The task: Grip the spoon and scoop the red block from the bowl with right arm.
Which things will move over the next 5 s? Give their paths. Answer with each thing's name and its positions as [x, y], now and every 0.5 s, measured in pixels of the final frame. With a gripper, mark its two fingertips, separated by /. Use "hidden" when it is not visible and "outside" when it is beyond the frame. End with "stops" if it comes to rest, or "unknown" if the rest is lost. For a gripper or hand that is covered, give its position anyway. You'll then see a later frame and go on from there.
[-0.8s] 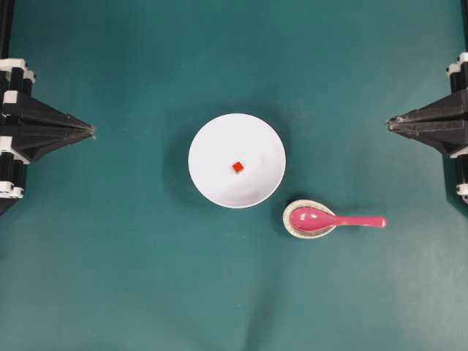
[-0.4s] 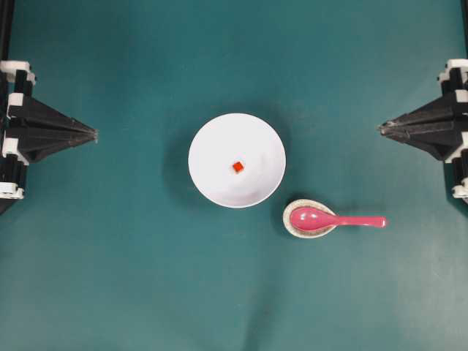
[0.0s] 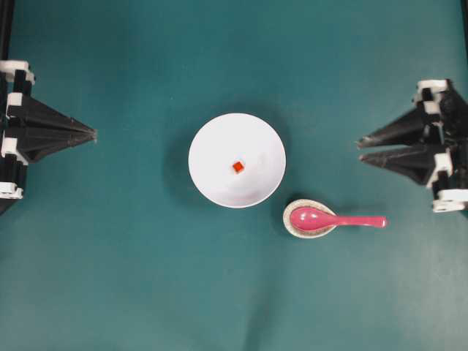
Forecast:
pink spoon: [336, 219] [336, 219] [336, 219] [331, 219] [331, 219] [331, 219] [332, 219] [331, 218] [324, 223] [284, 206] [261, 159]
robot's right gripper: [370, 172]/[364, 134] [328, 244]/[320, 203] [362, 247]/[358, 211] [360, 245]/[357, 208] [361, 239]/[359, 202] [361, 241]/[361, 204] [361, 237]/[360, 201] [360, 237]/[359, 205] [354, 239]/[353, 215] [317, 225]/[316, 197] [289, 171]/[295, 152]

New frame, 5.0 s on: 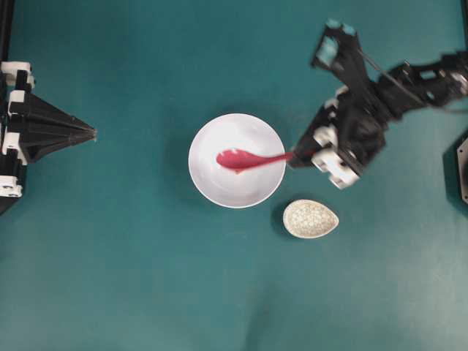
pink spoon: [260, 159] [267, 166] [266, 171] [250, 160] [233, 149] [239, 165] [264, 173] [272, 164] [275, 155] [277, 146] [278, 140]
red block: [238, 167] [238, 167] [236, 165] [222, 152] [206, 143] [214, 161] [236, 168] [242, 157] [245, 149] [248, 140] [249, 135]
robot's right gripper: [289, 171]/[295, 152] [282, 176]/[292, 154] [281, 184]/[290, 161] [263, 173]/[272, 150] [248, 157]/[259, 135] [253, 183]/[263, 160] [279, 191]/[288, 169] [293, 183]/[300, 161] [308, 170]/[314, 145] [307, 163]/[313, 136] [307, 163]/[312, 136]

